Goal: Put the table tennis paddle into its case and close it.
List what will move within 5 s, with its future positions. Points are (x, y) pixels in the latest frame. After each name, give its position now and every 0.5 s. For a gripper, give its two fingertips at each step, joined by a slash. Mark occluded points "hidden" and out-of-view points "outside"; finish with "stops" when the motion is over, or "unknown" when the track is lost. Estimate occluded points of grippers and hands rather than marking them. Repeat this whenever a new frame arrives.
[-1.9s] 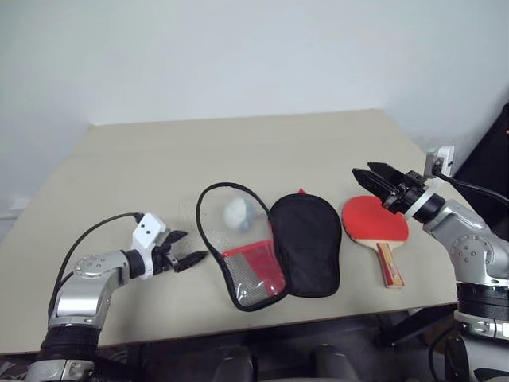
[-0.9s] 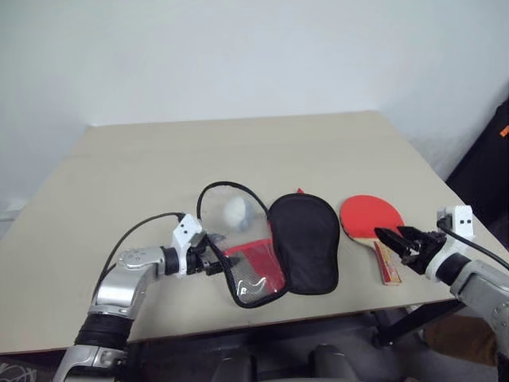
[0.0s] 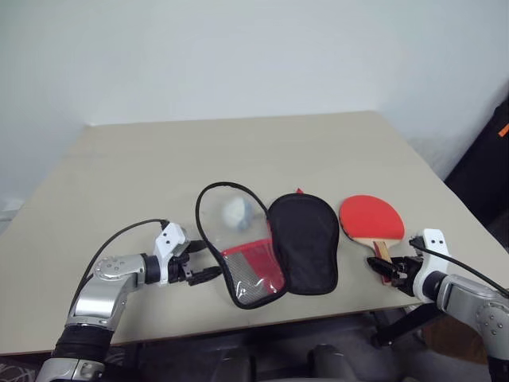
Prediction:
red table tennis paddle: (376, 232) (370, 230) (342, 224) (315, 217) (305, 229) (303, 232) stops
red and black paddle case: (269, 244) (266, 243) (265, 245) (264, 247) (264, 246) (265, 245) (268, 243) (276, 239) (289, 237) (299, 242) (301, 242)
left gripper: (208, 244)/(224, 270) (207, 244)/(222, 269) (208, 242)/(223, 267) (209, 240)/(224, 266) (217, 237)/(232, 262) (222, 237)/(236, 262) (229, 234)/(244, 259) (248, 225)/(262, 251) (265, 225)/(280, 251) (269, 240)/(285, 260) (278, 250)/(289, 264)
right gripper: (367, 259)/(389, 259) (364, 251)/(374, 251) (340, 247)/(347, 246) (316, 243)/(321, 240) (308, 254)/(313, 251) (302, 256)/(309, 254) (315, 235)/(336, 235) (370, 193)/(394, 195) (383, 172)/(409, 175) (367, 169)/(392, 170) (371, 172)/(397, 175)

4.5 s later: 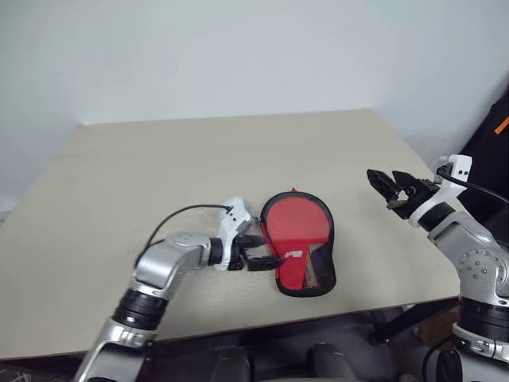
red table tennis paddle: (302, 233) (303, 233) (305, 233) (306, 236) (308, 253) (309, 269) (307, 275) (303, 269) (301, 266) stops
red and black paddle case: (299, 242) (301, 242) (303, 241) (306, 245) (307, 262) (307, 279) (305, 284) (301, 279) (298, 276) stops
blue and white plush zipper charm: (235, 214) (237, 215) (238, 216) (242, 217) (247, 221) (252, 225) (254, 222) (250, 219) (247, 217) stops
left gripper: (269, 240)/(285, 260) (278, 250)/(289, 264) (287, 260)/(292, 267) (296, 269)/(298, 273) (294, 291)/(297, 294) (293, 312)/(297, 316) (286, 316)/(289, 319) (272, 299)/(276, 302) (279, 272)/(286, 282) (297, 255)/(308, 275) (300, 254)/(311, 276)
right gripper: (367, 169)/(392, 170) (371, 172)/(397, 175) (375, 174)/(401, 179) (377, 177)/(404, 182) (373, 177)/(400, 181) (368, 177)/(396, 180) (363, 179)/(390, 180) (356, 181)/(382, 182) (339, 172)/(364, 170) (291, 171)/(313, 166) (249, 199)/(268, 191)

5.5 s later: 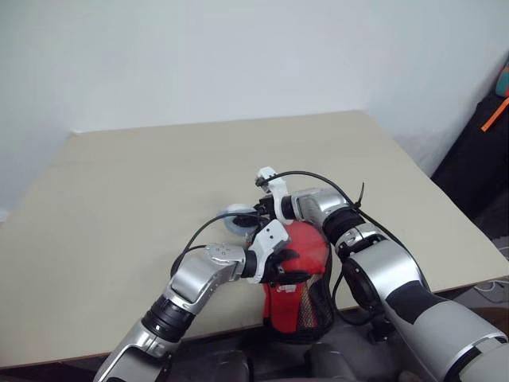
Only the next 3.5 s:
blue and white plush zipper charm: (240, 219) (247, 204) (303, 185) (325, 223) (346, 260) (351, 294) (343, 305) (334, 315)
left gripper: (300, 255)/(312, 276) (299, 254)/(313, 275) (302, 254)/(315, 274) (305, 255)/(317, 275) (308, 257)/(320, 277) (307, 257)/(319, 276) (291, 252)/(303, 266) (275, 247)/(286, 257)
right gripper: (232, 220)/(247, 211) (247, 199)/(252, 196) (301, 182)/(305, 178) (324, 222)/(329, 217) (348, 262)/(353, 255) (355, 297)/(360, 288) (347, 307)/(351, 297) (338, 316)/(343, 306)

